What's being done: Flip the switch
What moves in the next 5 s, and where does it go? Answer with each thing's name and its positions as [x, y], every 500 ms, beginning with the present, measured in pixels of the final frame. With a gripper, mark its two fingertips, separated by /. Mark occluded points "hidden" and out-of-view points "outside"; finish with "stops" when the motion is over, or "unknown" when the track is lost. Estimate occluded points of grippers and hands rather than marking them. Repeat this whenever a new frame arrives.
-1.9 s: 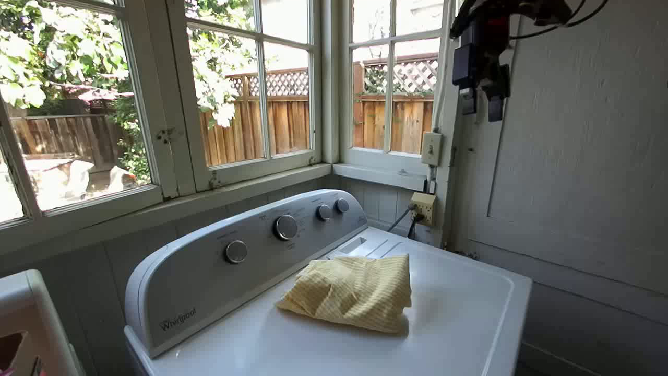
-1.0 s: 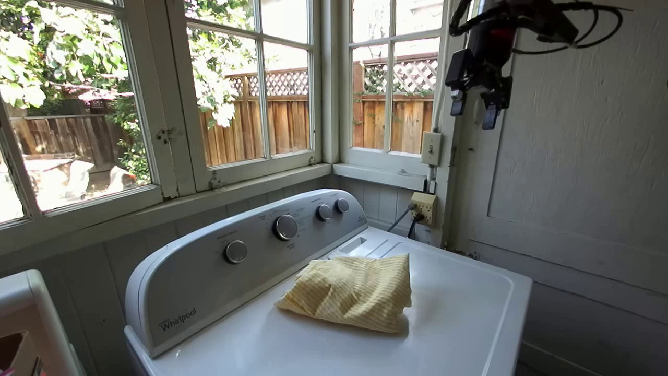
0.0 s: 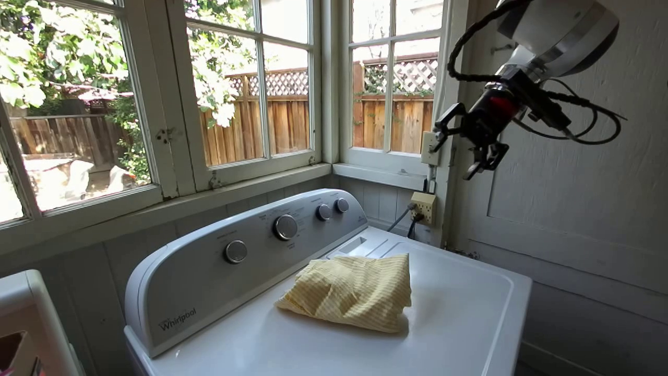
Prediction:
gripper: [463, 179]/[433, 153] [440, 180]/[415, 152] [426, 176]/[411, 145] [432, 162]/[423, 131] [431, 151]/[426, 120] [432, 147]/[432, 117] [425, 164]/[425, 135] [426, 156]/[429, 128] [443, 154]/[446, 127] [443, 154]/[445, 126] [423, 156]/[425, 128]

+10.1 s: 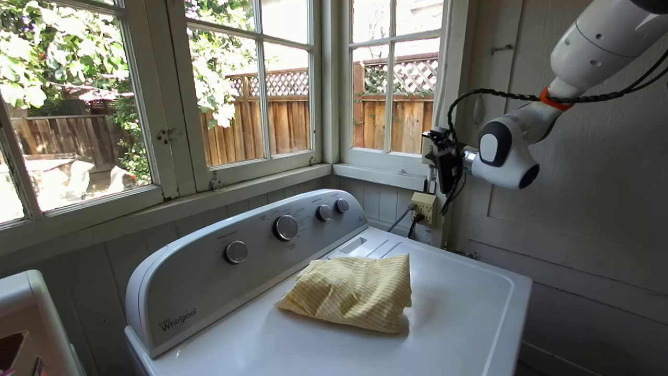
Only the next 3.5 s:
gripper: [427, 154]/[424, 134] [426, 152]/[424, 136] [426, 151]/[426, 148] [426, 150]/[426, 148] [421, 136]/[421, 133] [414, 145]/[414, 127] [434, 142]/[425, 116] [469, 124]/[453, 101]

